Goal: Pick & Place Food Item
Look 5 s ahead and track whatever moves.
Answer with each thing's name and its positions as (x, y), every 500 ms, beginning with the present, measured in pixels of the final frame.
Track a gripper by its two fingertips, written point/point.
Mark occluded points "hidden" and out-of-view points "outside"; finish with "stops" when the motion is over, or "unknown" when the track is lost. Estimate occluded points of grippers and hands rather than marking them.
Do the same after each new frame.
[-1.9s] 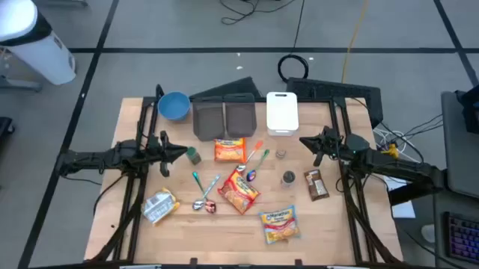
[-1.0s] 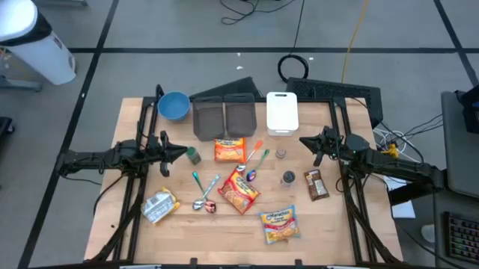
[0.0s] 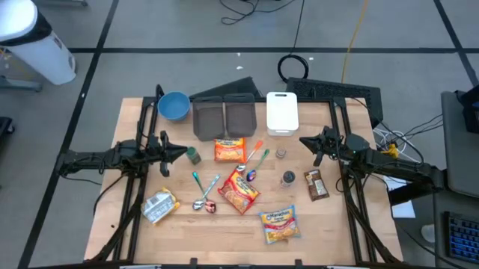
robot's right gripper: (298, 142)/(298, 142) (298, 142)/(298, 142) (298, 141)/(298, 141) (298, 153)/(298, 153) (291, 165)/(291, 165) (270, 169)/(270, 169) (271, 168)/(271, 168) (270, 161)/(270, 161) (270, 147)/(270, 146) (264, 148)/(265, 139) (259, 150)/(262, 136)

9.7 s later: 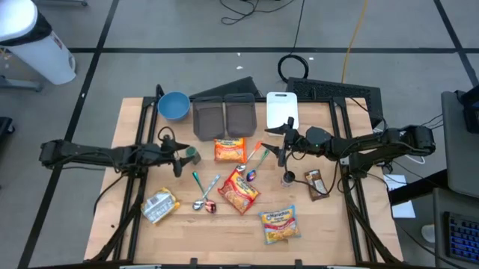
green-lidded spice jar: (193, 155) (193, 155) (193, 154) (192, 154) (192, 152) (191, 151) (191, 150) (193, 150) (202, 152) (211, 148) (220, 145)
robot's left gripper: (191, 147)/(195, 157) (192, 148)/(196, 158) (191, 150)/(196, 160) (191, 148)/(197, 158) (191, 147)/(197, 156) (192, 146)/(198, 156) (192, 146)/(198, 154) (195, 148)/(200, 156) (210, 150)/(212, 159) (220, 142)/(220, 152) (224, 140)/(225, 150)
robot's right gripper: (261, 143)/(264, 131) (261, 143)/(264, 131) (261, 143)/(264, 131) (261, 143)/(264, 131) (261, 143)/(264, 131) (261, 143)/(264, 131) (261, 144)/(264, 131) (261, 144)/(264, 131) (259, 143)/(262, 130) (249, 150)/(248, 137) (229, 149)/(228, 136)

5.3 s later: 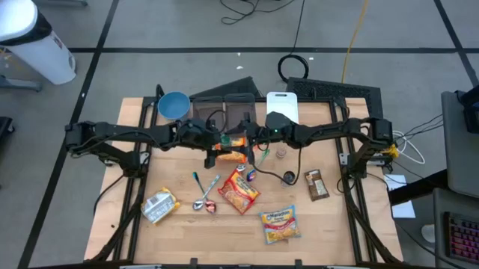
green-lidded spice jar: (225, 143) (226, 142) (227, 142) (228, 142) (229, 142) (231, 139) (233, 135) (243, 123) (262, 111) (278, 107) (284, 107)
robot's left gripper: (230, 141)/(230, 152) (232, 140)/(232, 151) (232, 140)/(232, 151) (233, 141)/(233, 151) (234, 141)/(234, 152) (234, 137)/(234, 150) (225, 136)/(226, 149) (213, 139)/(213, 151) (198, 141)/(198, 152) stops
robot's right gripper: (225, 148)/(225, 135) (225, 145)/(225, 132) (225, 145)/(225, 132) (226, 145)/(225, 134) (226, 145)/(225, 135) (226, 144)/(226, 134) (227, 140)/(227, 130) (240, 126)/(242, 115) (259, 105)/(263, 96) (279, 102)/(285, 96) (281, 104)/(288, 98)

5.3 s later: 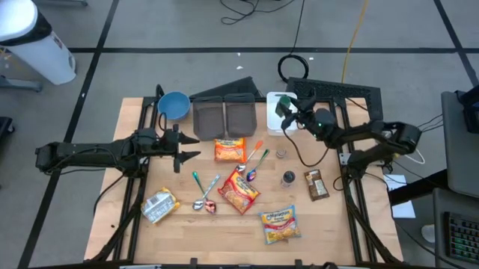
green-lidded spice jar: (283, 105) (277, 103) stops
robot's right gripper: (280, 102)/(287, 97) (273, 99)/(280, 94) (273, 99)/(279, 95) (275, 97)/(282, 94) (271, 95)/(278, 92) stops

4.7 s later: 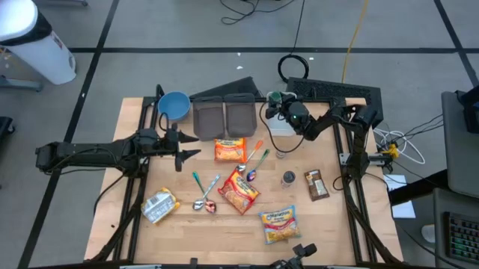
robot's left gripper: (200, 140)/(201, 150) (200, 140)/(201, 150) (200, 140)/(201, 150) (200, 140)/(201, 150) (200, 139)/(201, 150) (201, 140)/(201, 151) (201, 155)/(198, 165) (187, 157)/(186, 167) (172, 172)/(175, 181) (162, 184)/(168, 192) (164, 182)/(168, 192)
robot's right gripper: (269, 96)/(279, 93) (268, 96)/(278, 92) (268, 96)/(278, 92) (269, 91)/(279, 87) (259, 98)/(266, 89) (254, 121)/(255, 109) (254, 147)/(252, 133) (252, 158)/(250, 145) (252, 164)/(250, 152) (253, 176)/(251, 163) (256, 180)/(252, 167)

